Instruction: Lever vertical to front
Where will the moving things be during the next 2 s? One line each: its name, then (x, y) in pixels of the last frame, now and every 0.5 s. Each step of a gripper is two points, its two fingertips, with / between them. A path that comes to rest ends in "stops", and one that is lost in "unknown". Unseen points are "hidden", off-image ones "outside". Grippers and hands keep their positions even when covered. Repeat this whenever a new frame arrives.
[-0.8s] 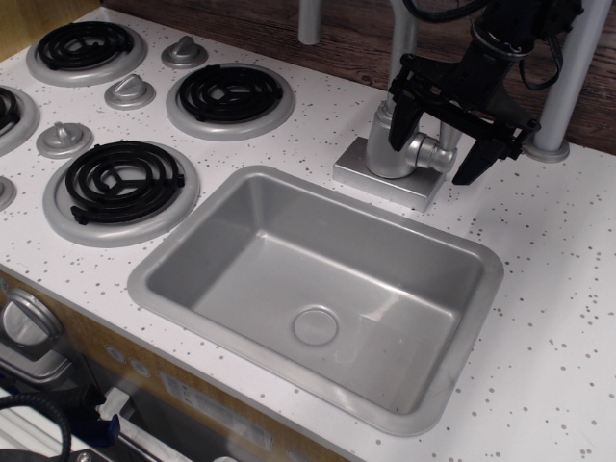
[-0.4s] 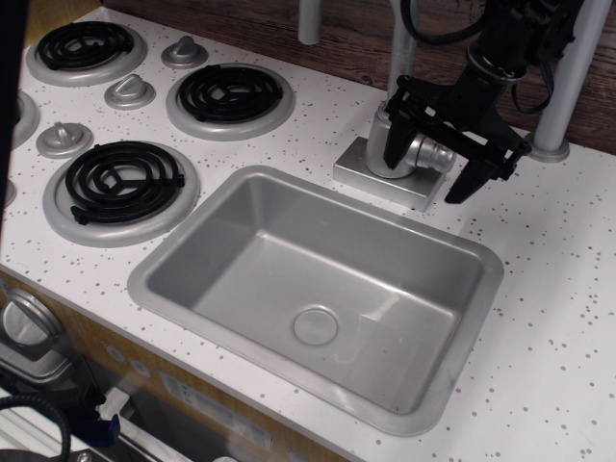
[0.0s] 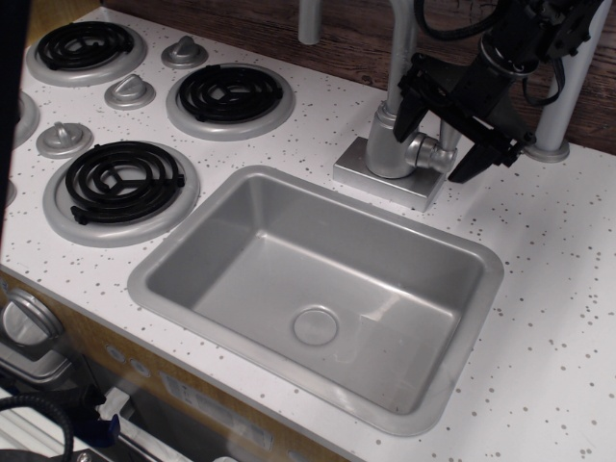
silver faucet lever: (449, 135) (449, 135) (448, 136) (443, 141) (437, 150)
black robot gripper: (399, 142)/(451, 180) (414, 123)/(464, 163) (424, 115)/(466, 150) (424, 128)/(452, 149) (416, 146)/(444, 166)

